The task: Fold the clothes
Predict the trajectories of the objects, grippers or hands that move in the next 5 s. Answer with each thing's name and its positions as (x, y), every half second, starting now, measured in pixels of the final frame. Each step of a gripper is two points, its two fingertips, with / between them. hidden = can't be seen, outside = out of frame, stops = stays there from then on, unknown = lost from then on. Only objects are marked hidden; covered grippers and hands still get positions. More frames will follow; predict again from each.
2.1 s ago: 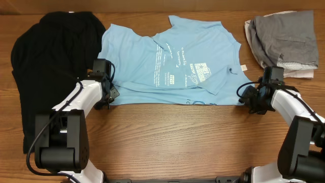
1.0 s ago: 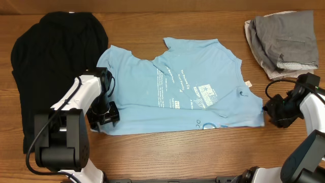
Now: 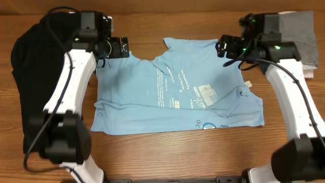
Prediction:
robot's left gripper: (104, 51)/(127, 49) (106, 55)/(127, 55) (109, 50)/(128, 50) (110, 40)/(128, 40) (113, 45)/(129, 45) (121, 47)/(121, 47) (117, 43)/(117, 43) (123, 42)/(123, 42) stops
robot's right gripper: (215, 47)/(237, 50) (212, 49)/(232, 52) (210, 50)/(230, 53) (210, 48)/(230, 51) (210, 48)/(230, 51) (212, 43)/(229, 45) (214, 33)/(231, 35) (210, 42)/(224, 43) (208, 41)/(221, 41) (208, 37)/(219, 38) (209, 38)/(216, 39)

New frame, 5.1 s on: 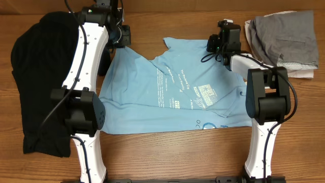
light blue t-shirt: (178, 91) (180, 88) (179, 89) (179, 91) (180, 94) (182, 97) stops
robot's left gripper: (123, 44)/(123, 44) (121, 43)/(121, 43) (106, 49)/(106, 49) (91, 54)/(91, 54) (96, 61)/(96, 61) (110, 81)/(110, 81) (116, 91)/(117, 91) (117, 88)/(117, 88) stops
robot's right gripper: (211, 39)/(214, 39) (222, 28)/(222, 28) (238, 42)/(238, 42) (254, 47)/(254, 47) (251, 55)/(251, 55) (246, 85)/(247, 85) (248, 80)/(257, 83) (235, 66)/(246, 68) (210, 69)/(224, 70) (210, 67)/(220, 67) (212, 68)/(215, 68)

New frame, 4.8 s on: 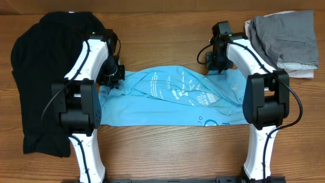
light blue t-shirt: (182, 98) (182, 98) (182, 98) (183, 100) (183, 102) (183, 103) (182, 102) (182, 102) (182, 102) (179, 102) (171, 101)
robot's left gripper: (117, 88)/(117, 88) (117, 86)/(117, 86) (114, 88)/(114, 88) (107, 96)/(107, 96) (95, 96)/(110, 95) (105, 101)/(120, 99) (103, 99)/(119, 96) (98, 90)/(118, 89) (100, 96)/(117, 96) (111, 102)/(111, 102) (96, 89)/(96, 89)
robot's right gripper: (211, 68)/(217, 68) (215, 70)/(215, 70) (224, 73)/(224, 73) (234, 82)/(234, 82) (237, 93)/(251, 97) (230, 88)/(246, 92) (228, 88)/(245, 93) (228, 88)/(245, 93) (228, 88)/(245, 93) (227, 87)/(243, 92) (225, 85)/(240, 91)

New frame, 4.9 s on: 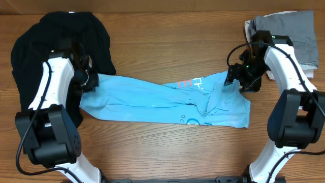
light blue t-shirt: (168, 101) (182, 102) (192, 102) (194, 102) (193, 101) (193, 100) (192, 99) (192, 99) (183, 100) (174, 101) (161, 101)
robot's left gripper: (94, 90)/(94, 90) (128, 87)/(129, 87) (156, 84)/(157, 84) (166, 87)/(166, 87) (157, 82)/(180, 86) (127, 65)/(152, 68) (118, 66)/(143, 69) (117, 66)/(142, 69) (101, 67)/(127, 68) (78, 70)/(104, 67) (78, 68)/(104, 65)
robot's right gripper: (225, 85)/(240, 91) (224, 85)/(240, 91) (224, 85)/(240, 91) (224, 85)/(240, 91) (225, 84)/(242, 90) (226, 94)/(248, 99) (227, 97)/(249, 103) (232, 99)/(233, 99) (242, 91)/(242, 92) (198, 84)/(199, 84) (147, 91)/(149, 91)

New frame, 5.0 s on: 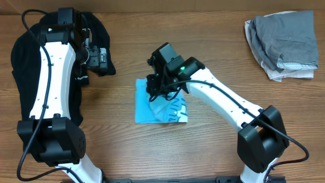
light blue t-shirt: (161, 101) (159, 99) (159, 99) (159, 99) (158, 100) (158, 100) (158, 100) (158, 100) (158, 100) (173, 91) (199, 82)
robot's left gripper: (78, 68)/(104, 65) (78, 66)/(104, 63) (78, 65)/(104, 62) (78, 64)/(104, 61) (77, 63)/(104, 60) (77, 62)/(104, 59) stops
robot's right gripper: (147, 91)/(149, 91) (151, 95)/(170, 93) (153, 103)/(165, 100) (151, 111)/(151, 111) (145, 117)/(162, 112) (160, 106)/(177, 103) (194, 89)/(211, 91) (174, 90)/(186, 89) (157, 94)/(157, 94) (160, 101)/(160, 101) (195, 89)/(195, 89)

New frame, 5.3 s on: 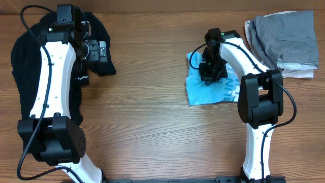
light blue t-shirt: (214, 79) (219, 75) (219, 76) (221, 74) (241, 56) (286, 26) (315, 23) (310, 32) (290, 33) (286, 33) (285, 32)
robot's left gripper: (77, 60)/(104, 57) (77, 58)/(104, 55) (77, 58)/(103, 55) (77, 58)/(104, 55) (77, 58)/(104, 55) (77, 55)/(103, 52) (76, 49)/(103, 46) (76, 47)/(102, 43) (76, 47)/(102, 43) (78, 49)/(103, 45) (80, 51)/(105, 48)
robot's right gripper: (209, 83)/(209, 83) (196, 62)/(216, 60) (192, 75)/(214, 72) (209, 75)/(211, 75) (233, 41)/(235, 41) (300, 7)/(301, 7) outside (320, 24)/(321, 23) (259, 31)/(284, 21) (274, 11)/(299, 12) (286, 39)/(287, 39)

